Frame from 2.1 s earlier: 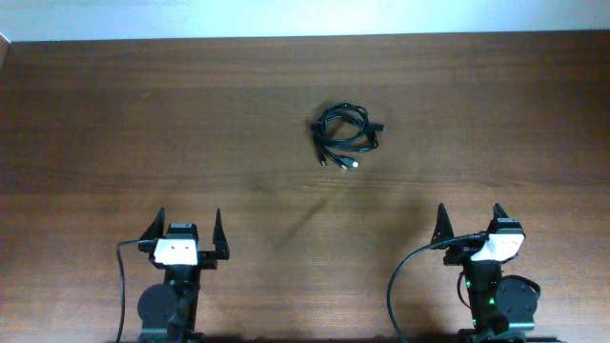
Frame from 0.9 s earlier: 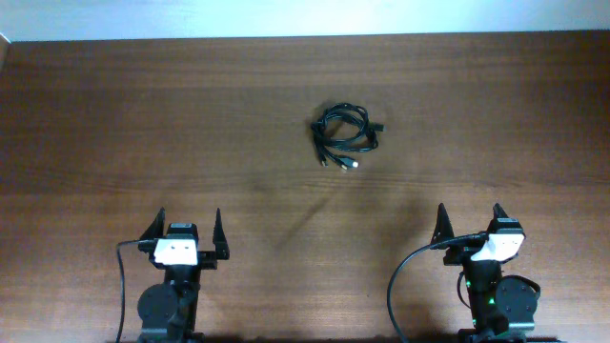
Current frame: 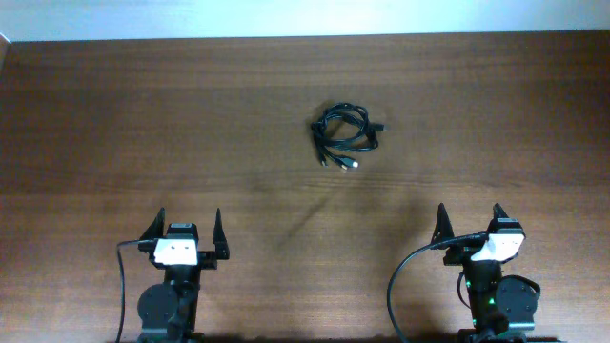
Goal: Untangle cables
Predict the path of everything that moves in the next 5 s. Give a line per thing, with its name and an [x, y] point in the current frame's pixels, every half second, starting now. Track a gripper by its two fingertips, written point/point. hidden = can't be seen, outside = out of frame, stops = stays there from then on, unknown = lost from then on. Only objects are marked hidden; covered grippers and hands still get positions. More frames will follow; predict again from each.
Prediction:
black cable with dark plugs: [346, 133] [346, 133] [346, 133] [346, 133] [346, 133] [343, 107] [339, 63] [307, 84] [291, 103] [136, 148] [168, 206]
long black cable: [344, 135] [344, 135] [344, 135] [344, 135] [344, 135] [341, 109] [337, 65] [303, 86] [288, 105] [132, 150] [163, 206]
black cable with silver plug: [345, 137] [345, 137] [345, 137] [345, 137] [345, 137] [342, 111] [338, 68] [305, 88] [290, 108] [135, 155] [166, 212]
robot's left gripper: [164, 210]/[216, 211] [171, 207]/[223, 211] [177, 110]/[235, 135] [267, 86]/[313, 106] [325, 114]/[340, 156] [330, 121]/[343, 159] [351, 89]/[351, 89] [329, 78]/[329, 78] [312, 103]/[312, 103] [200, 109]/[200, 109] [229, 78]/[229, 78]
robot's right gripper: [443, 206]/[492, 206] [437, 206]/[484, 203] [443, 146]/[496, 135] [471, 118]/[537, 106] [468, 135]/[532, 123] [464, 139]/[522, 129] [467, 140]/[519, 130] [329, 236]/[320, 164] [334, 158]/[353, 78] [411, 63]/[411, 62] [476, 48]/[476, 48]

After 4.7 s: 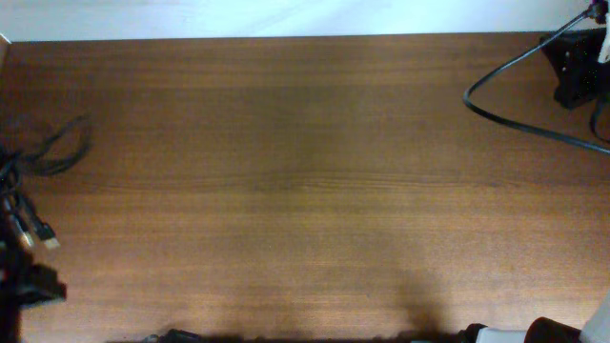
black cable with dark plugs: [33, 176] [257, 226] [332, 243] [332, 243] [332, 243] [316, 186] [405, 131] [411, 161] [443, 148] [449, 162] [482, 102]
long black cable: [29, 179] [252, 223] [327, 238] [327, 238] [327, 238] [316, 186] [400, 133] [405, 167] [437, 155] [440, 171] [355, 100]
black cable with silver plug: [33, 186] [255, 229] [329, 244] [329, 244] [329, 244] [316, 186] [402, 133] [409, 165] [440, 152] [443, 171] [454, 111]
robot's left gripper: outside [343, 160]/[348, 169] [206, 36]/[286, 78] [165, 51]/[250, 86] [165, 59]/[248, 94] [171, 62]/[252, 98] [359, 92]/[358, 156] [410, 121]/[395, 170] [413, 122]/[398, 179] [434, 168]/[434, 168] [167, 87]/[167, 87]
robot's right gripper: [543, 40]/[543, 40] [506, 54]/[506, 54] [370, 128]/[407, 105] [312, 198]/[318, 180] [310, 190]/[314, 180] [312, 127]/[313, 127] [439, 88]/[439, 88] [440, 89]/[440, 89] [483, 64]/[483, 64] [473, 73]/[473, 73] [599, 47]/[599, 47]

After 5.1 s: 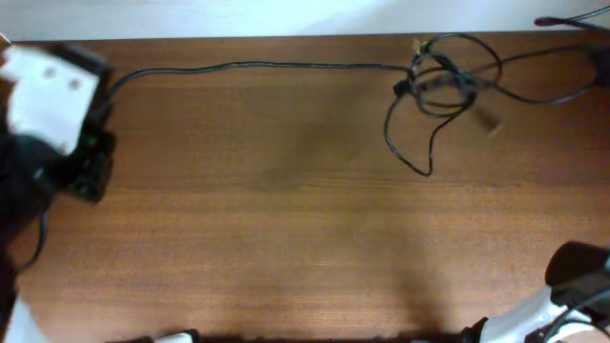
black cable with dark plugs: [491, 86] [567, 129] [381, 148] [381, 133] [379, 133] [377, 133] [377, 134] [378, 136] [379, 138] [371, 134] [362, 131]
long black cable: [334, 81] [310, 131] [300, 119] [276, 152] [274, 156] [272, 159] [273, 160] [275, 160] [276, 160] [273, 160] [269, 160]
black cable with silver plug: [457, 95] [553, 148] [381, 155] [381, 152] [379, 152] [377, 152] [377, 152] [378, 152] [379, 152] [372, 151] [365, 149]
robot's left gripper: [111, 104]/[111, 104] outside [175, 74]/[175, 74] [285, 65]/[328, 103] [202, 49]/[270, 90] [171, 85]/[245, 126] [183, 92]/[252, 132] [183, 98]/[250, 139] [186, 100]/[253, 141] [193, 108]/[258, 150] [193, 112]/[257, 153]
robot's right gripper: [591, 56]/[591, 56] outside [368, 86]/[369, 85] [391, 97]/[445, 77] [340, 196]/[350, 158] [351, 194]/[360, 168] [361, 178]/[371, 153] [360, 171]/[360, 171] [363, 110]/[395, 139] [353, 153]/[361, 180] [360, 176]/[360, 176]

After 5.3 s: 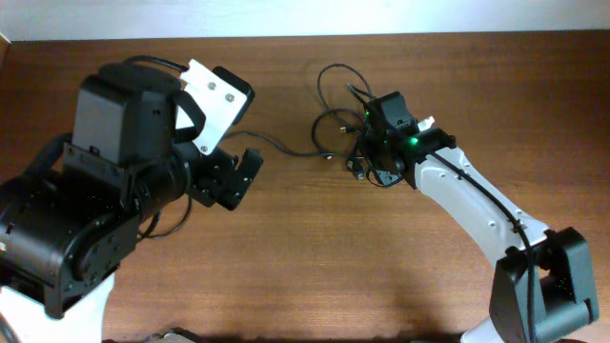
black cable with dark plugs: [357, 129] [363, 130] [367, 131] [373, 156] [410, 194] [451, 184] [448, 157] [453, 167] [450, 157] [486, 133] [503, 169]
long black cable: [267, 160] [267, 160] [267, 160] [275, 170] [307, 202] [338, 216] [338, 191] [338, 195] [338, 195] [343, 195] [344, 215]
black cable with silver plug: [360, 148] [366, 149] [372, 151] [362, 171] [386, 211] [438, 210] [424, 176] [434, 193] [434, 191] [448, 186] [415, 218]
robot's left gripper: [193, 112]/[257, 153] [193, 113]/[257, 154] [192, 115]/[256, 157] [193, 110]/[257, 151] [341, 109]/[356, 158] [411, 142]/[389, 204] [412, 115]/[408, 173] [417, 106]/[414, 167] [418, 132]/[417, 188] [424, 130]/[421, 188] [414, 133]/[414, 185]
robot's right gripper: [372, 150]/[381, 166] [370, 157]/[379, 172] [366, 165]/[376, 179] [374, 157]/[374, 157] [475, 123]/[475, 123] [474, 80]/[474, 80] [483, 86]/[483, 86] [481, 89]/[481, 89] [467, 58]/[467, 58] [539, 16]/[539, 16] outside

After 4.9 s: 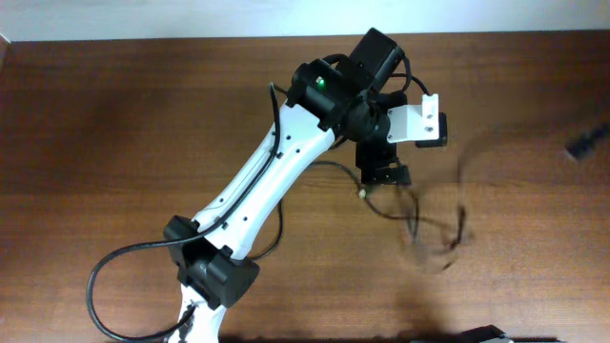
black cable with dark plugs: [500, 167] [515, 176] [491, 167] [490, 208] [488, 219] [488, 209] [498, 151] [514, 84] [534, 76] [543, 97] [543, 97]
long black cable: [343, 212] [347, 227] stops
black cable with silver plug: [419, 219] [396, 214] stops
robot's left gripper: [410, 131]/[411, 183] [407, 123]/[411, 180] [344, 82]/[367, 151] [286, 83]/[320, 149] [282, 85]/[317, 151] [280, 91]/[314, 156] [283, 96]/[316, 162] [282, 103]/[315, 168] [289, 79]/[325, 146] [287, 83]/[322, 149] outside
robot's right gripper: outside outside outside outside [498, 159]/[507, 207] [531, 234]/[531, 241] [513, 58]/[513, 58] outside outside outside outside

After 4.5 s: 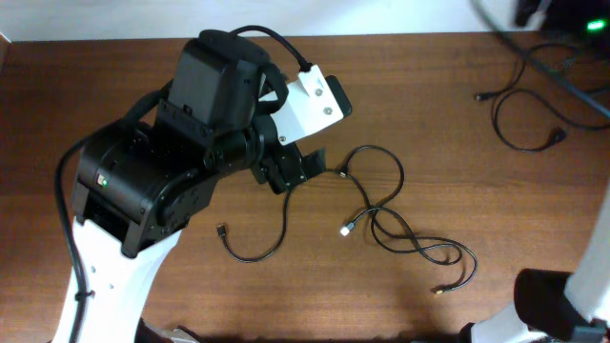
long black cable: [347, 227] [347, 227] [347, 227] [347, 227] [347, 227] [345, 222] [337, 199] [329, 176] [346, 130] [326, 110] [301, 131]
black cable with silver plug: [396, 210] [396, 210] [396, 210] [396, 210] [396, 210] [403, 200] [418, 150] [434, 100] [316, 79] [384, 117] [334, 148]
robot's left gripper: [287, 83]/[322, 149] outside [91, 43]/[188, 80] [114, 38]/[206, 78] [119, 39]/[210, 81] [111, 44]/[205, 85] [152, 39]/[234, 89] [173, 44]/[249, 99] [209, 34]/[272, 92] [237, 36]/[293, 95] [228, 41]/[287, 102]
robot's right gripper: outside outside [419, 197]/[463, 192] [380, 247]/[419, 232] [383, 276]/[413, 248] [387, 256]/[387, 256] [362, 53]/[363, 53] outside outside outside outside

